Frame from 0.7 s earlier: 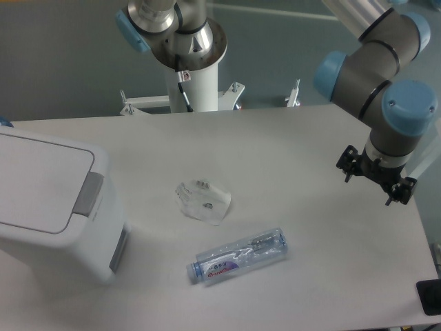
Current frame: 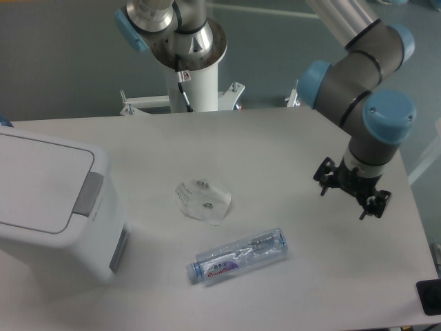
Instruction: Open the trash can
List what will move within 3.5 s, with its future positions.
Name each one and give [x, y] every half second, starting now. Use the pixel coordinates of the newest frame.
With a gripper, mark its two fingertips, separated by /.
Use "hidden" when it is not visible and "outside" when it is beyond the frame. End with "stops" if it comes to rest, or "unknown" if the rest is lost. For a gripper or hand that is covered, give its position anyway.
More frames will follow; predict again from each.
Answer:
gripper: [364, 212]/[328, 190] [333, 233]/[292, 219] [277, 250]/[233, 245] [200, 219]/[148, 205] [151, 208]/[101, 190] [147, 222]/[98, 205] [143, 221]/[94, 203] [232, 213]/[181, 207]

